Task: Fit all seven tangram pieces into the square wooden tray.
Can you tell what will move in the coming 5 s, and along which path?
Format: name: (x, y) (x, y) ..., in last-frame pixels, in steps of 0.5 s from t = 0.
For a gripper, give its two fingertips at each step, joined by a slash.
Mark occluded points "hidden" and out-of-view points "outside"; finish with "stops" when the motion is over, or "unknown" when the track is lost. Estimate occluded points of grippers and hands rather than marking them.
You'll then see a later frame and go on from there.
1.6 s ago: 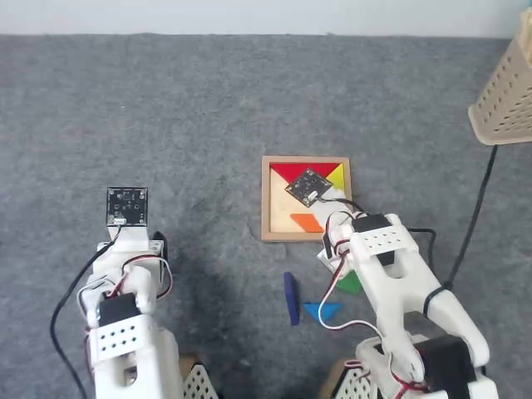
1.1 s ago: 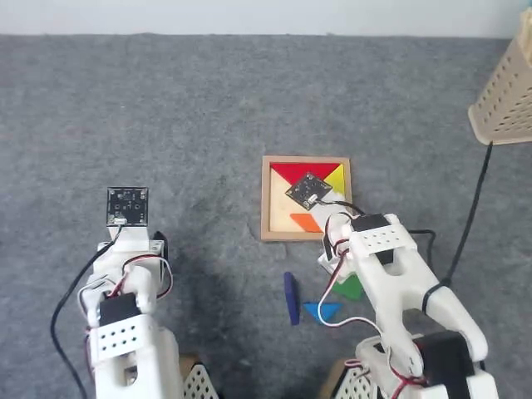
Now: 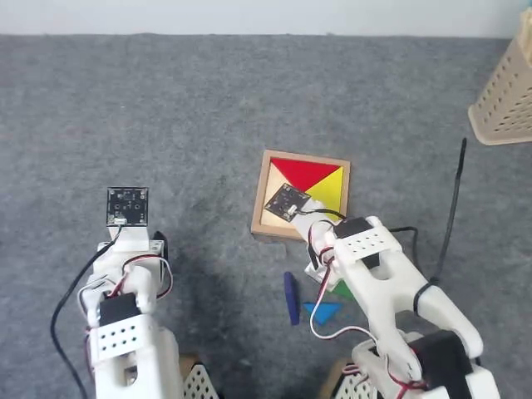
right gripper: (321, 275)/(334, 259) (320, 276)/(333, 260) (319, 277)/(332, 262) (318, 278)/(331, 263) (319, 278)/(331, 262) (319, 276)/(331, 261) (316, 274)/(326, 257) (316, 275)/(324, 257) (318, 280)/(326, 262) (320, 286)/(327, 268) (322, 279)/(331, 262)

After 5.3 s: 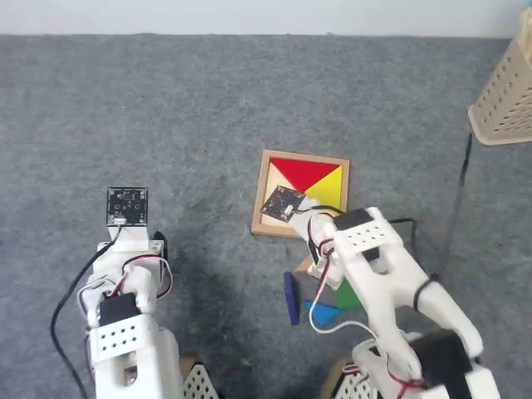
small tan triangle: (312, 266) (312, 266) (312, 266) (312, 268) (313, 277) hidden hidden hidden hidden hidden hidden
right gripper: (323, 275)/(333, 259) (312, 268)/(321, 250) (308, 266)/(316, 248) (307, 269)/(315, 250) (310, 277)/(317, 260) (312, 292)/(318, 278) (311, 294)/(316, 282) (310, 293)/(314, 282) (310, 293)/(313, 282) (311, 294)/(314, 284) (316, 290)/(319, 281)

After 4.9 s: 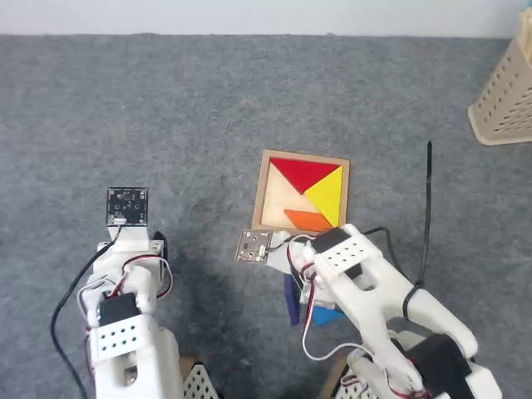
small tan triangle: hidden hidden hidden (295, 204) (293, 205) (295, 203) (291, 196) (295, 199) (300, 204) (305, 208) (306, 208)
right gripper: (314, 295)/(317, 286) (324, 268)/(329, 259) (298, 210)/(304, 202) (293, 206)/(297, 197) (291, 208)/(294, 199) (292, 204)/(296, 196) (288, 198)/(294, 189) (286, 197)/(293, 188) (291, 200)/(299, 192) (300, 204)/(308, 196) (314, 225)/(323, 217)

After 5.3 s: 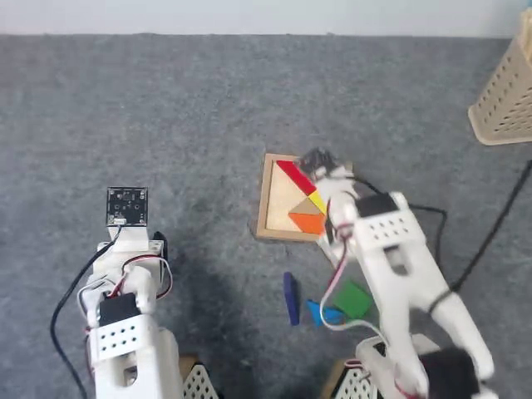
green square: (353, 300) (355, 305) hidden hidden hidden (343, 268) hidden (343, 273) hidden hidden hidden
right gripper: (335, 254)/(345, 245) (348, 309)/(361, 293) (345, 302)/(359, 284) (341, 294)/(358, 274) (336, 275)/(355, 254) (327, 278)/(347, 256) (329, 283)/(349, 261) (331, 276)/(353, 255) (320, 250)/(342, 231) (286, 209)/(305, 186) (278, 207)/(297, 184)

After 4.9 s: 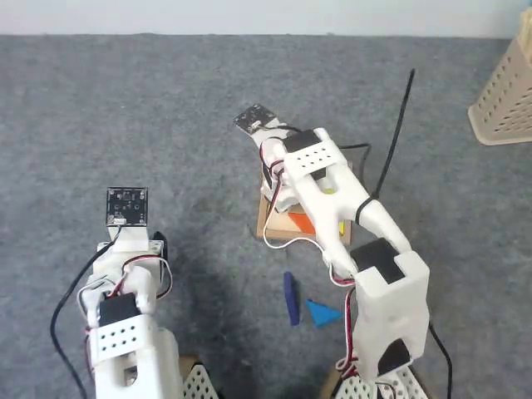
dark purple triangle: (292, 298) (292, 298) (292, 298) (292, 298) (292, 298) (292, 298) (293, 288) hidden (297, 199) (290, 201) (291, 200)
right gripper: (278, 207)/(297, 184) (278, 207)/(297, 184) (284, 211)/(305, 187) (306, 235)/(328, 214) (290, 281)/(311, 259) (282, 306)/(299, 289) (289, 281)/(298, 274) (294, 227)/(303, 220) (293, 207)/(302, 200) (286, 206)/(295, 198) (286, 205)/(295, 198)

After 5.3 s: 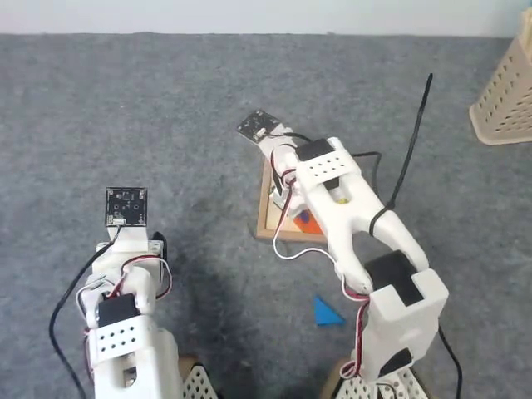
dark purple triangle: (293, 199) (289, 206) (285, 212) (282, 217) stops
small blue triangle: (326, 313) (326, 313) (326, 313) (326, 313) (326, 313) (326, 313) hidden hidden (334, 292) hidden hidden
right gripper: (288, 204)/(297, 197) (283, 211)/(293, 202) (279, 217)/(289, 207) (288, 215)/(298, 205) (315, 244)/(326, 233) (326, 309)/(336, 294) (322, 318)/(329, 300) (324, 304)/(331, 291) (326, 290)/(333, 283) (316, 286)/(323, 279) (305, 283)/(313, 275)

